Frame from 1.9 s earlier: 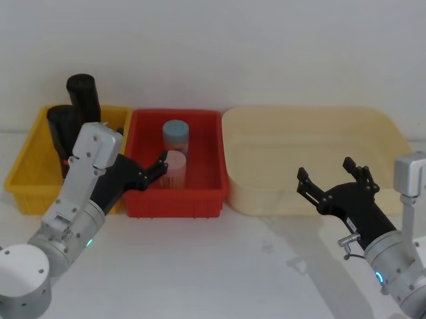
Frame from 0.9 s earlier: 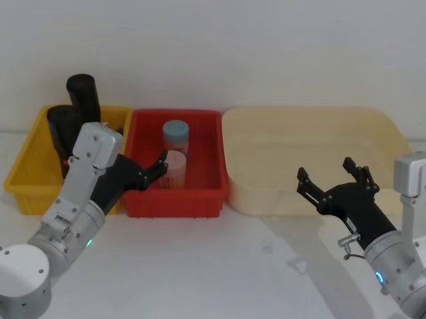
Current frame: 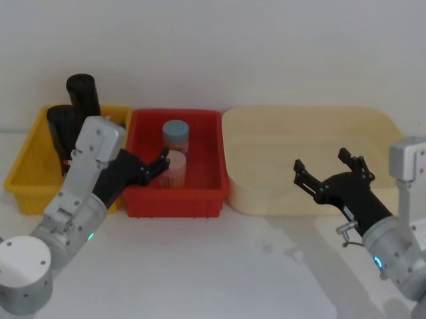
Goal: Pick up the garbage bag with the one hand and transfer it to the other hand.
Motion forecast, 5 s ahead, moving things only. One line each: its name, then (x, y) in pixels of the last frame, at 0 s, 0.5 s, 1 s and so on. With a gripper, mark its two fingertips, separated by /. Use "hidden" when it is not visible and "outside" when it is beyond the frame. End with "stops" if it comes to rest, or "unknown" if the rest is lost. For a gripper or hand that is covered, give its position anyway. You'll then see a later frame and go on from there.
robot's left gripper: (127, 124)/(169, 148) (109, 101)/(152, 125) (37, 93)/(85, 114) (8, 110)/(55, 126) (17, 123)/(59, 135) (35, 121)/(73, 132) (54, 110)/(91, 123) (61, 105)/(97, 119) (63, 103)/(99, 118) stops
robot's right gripper: (297, 163)/(339, 152) (273, 132)/(311, 116) (238, 111)/(273, 94) (210, 110)/(244, 90) (200, 114)/(234, 91) (200, 117)/(233, 93) (201, 119)/(234, 96) (190, 128)/(221, 105) (168, 144)/(196, 123) (156, 156)/(183, 135) (158, 163)/(185, 142)

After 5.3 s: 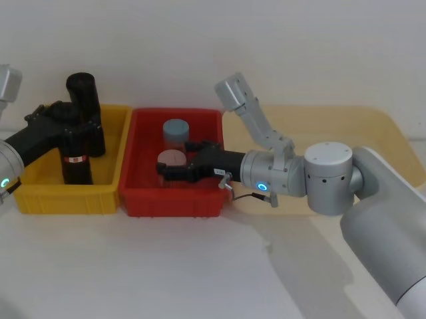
black garbage bag roll: (72, 145) (72, 145) (72, 145) (72, 145) (72, 145) (73, 145) (73, 145) (70, 134) (65, 115) (61, 97) (63, 74)
pink-lidded toothpick jar: (172, 171) (172, 171) (172, 171) (171, 171) (170, 171) (170, 171) (170, 171) (172, 163) (175, 148) (178, 134) (205, 114)
robot's left gripper: (64, 102)/(100, 117) (64, 102)/(100, 117) (64, 102)/(100, 117) (64, 102)/(100, 117) (68, 104)/(97, 115) (73, 106)/(92, 113) (73, 106)/(92, 113) (73, 106)/(92, 113) (72, 102)/(92, 110) (62, 67)/(83, 76) (53, 4)/(77, 15)
robot's right gripper: (158, 167)/(185, 145) (156, 170)/(183, 148) (154, 171)/(181, 149) (157, 167)/(175, 152) (157, 167)/(175, 152) (157, 167)/(175, 153) (157, 167)/(175, 153) (157, 167)/(175, 153) (158, 166)/(176, 152) (162, 138)/(180, 122) (181, 92)/(202, 75)

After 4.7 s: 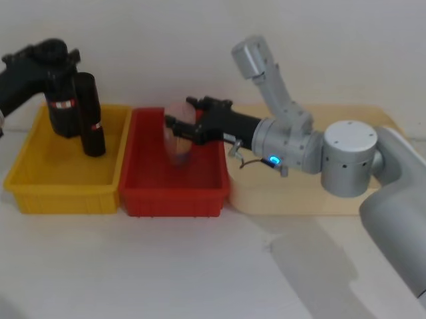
black garbage bag roll: (59, 90) (66, 63) (72, 37) (94, 41) (150, 55) (163, 58) (176, 62) (184, 64) stops
pink-lidded toothpick jar: (179, 128) (222, 105) (264, 81) (304, 97) (324, 100) (316, 116) (308, 132) (303, 143) stops
robot's left gripper: (55, 41)/(78, 51) outside/(81, 2) outside outside (153, 2)/(174, 15) (180, 11)/(200, 24) (188, 13)/(208, 27) (191, 14)/(211, 28) stops
robot's right gripper: (167, 118)/(186, 101) (197, 79)/(219, 62) (252, 72)/(276, 58) (292, 86)/(317, 74) (313, 88)/(337, 78) (314, 91)/(351, 76) (300, 92)/(337, 75) (271, 97)/(304, 74) (239, 107)/(267, 76) (205, 115)/(228, 80) (194, 106)/(219, 73)

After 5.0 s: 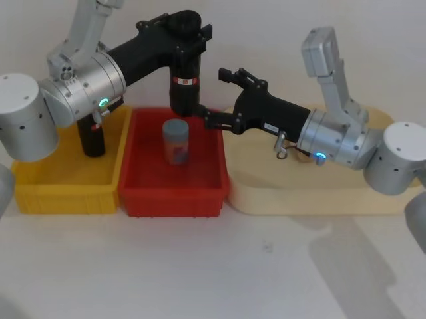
black garbage bag roll: (184, 64) (184, 64) (184, 64) (184, 64) (184, 65) (182, 65) (196, 63) (215, 60) (233, 58) (283, 59) (304, 154)
pink-lidded toothpick jar: (302, 143) (303, 143) (303, 143) (303, 143) (304, 143) (304, 143) (304, 143) (304, 143) (304, 143) (304, 143) (324, 140)
robot's left gripper: (192, 15)/(212, 28) (192, 15)/(212, 28) (192, 15)/(212, 28) (192, 15)/(212, 28) (192, 15)/(212, 28) (191, 15)/(211, 28) (190, 13)/(214, 30) (183, 9)/(220, 34) stops
robot's right gripper: (194, 106)/(219, 73) (185, 98)/(211, 67) (176, 91)/(204, 60) (164, 85)/(192, 55) (157, 79)/(182, 53) (159, 72)/(174, 57) (158, 72)/(173, 57) (169, 69)/(183, 54) (207, 62)/(222, 49) (263, 60)/(281, 49) (313, 67)/(347, 49)

